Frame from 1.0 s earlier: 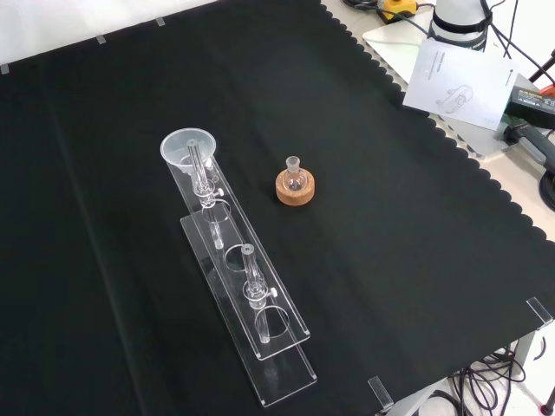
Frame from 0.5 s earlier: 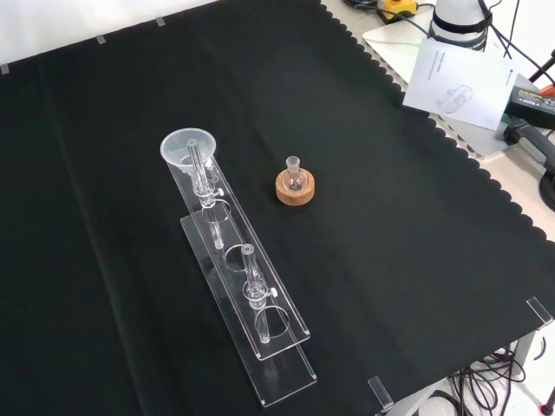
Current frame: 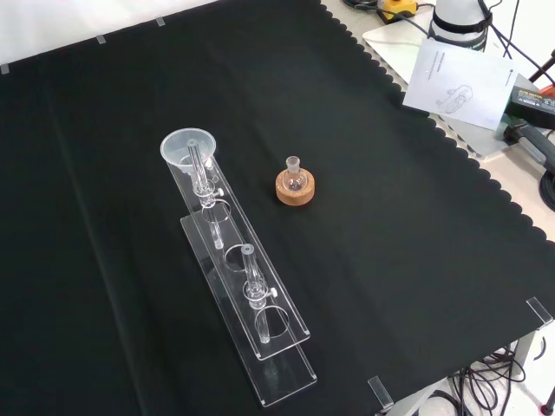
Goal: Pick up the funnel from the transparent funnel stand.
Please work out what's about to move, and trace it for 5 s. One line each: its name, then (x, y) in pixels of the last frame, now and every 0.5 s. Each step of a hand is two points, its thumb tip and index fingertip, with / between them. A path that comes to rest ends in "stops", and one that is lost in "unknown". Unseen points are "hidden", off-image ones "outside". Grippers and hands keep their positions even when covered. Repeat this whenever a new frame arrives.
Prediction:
white five-fingered robot hand: outside outside outside (206, 70)/(126, 57) (213, 96)/(130, 88) (225, 121)/(138, 120) (230, 136)/(141, 138) (229, 149)/(140, 155) (232, 155)/(144, 162) (235, 156)/(149, 163) (231, 158)/(148, 164)

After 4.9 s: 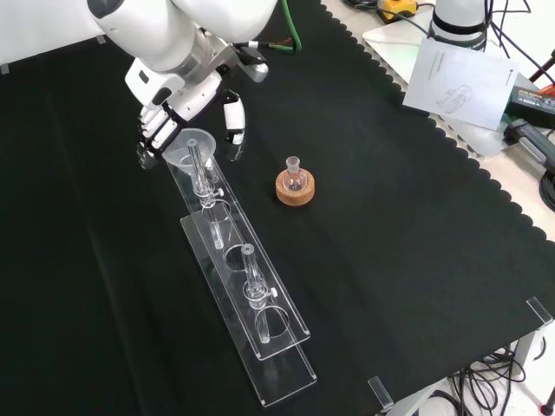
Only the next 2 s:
translucent plastic funnel: (188, 156) (189, 155) (188, 143) (193, 110) (199, 86)
white five-fingered robot hand: (232, 158)/(147, 165) (227, 159)/(151, 163) (222, 149)/(148, 149) (228, 119)/(149, 112) (236, 96)/(153, 84)

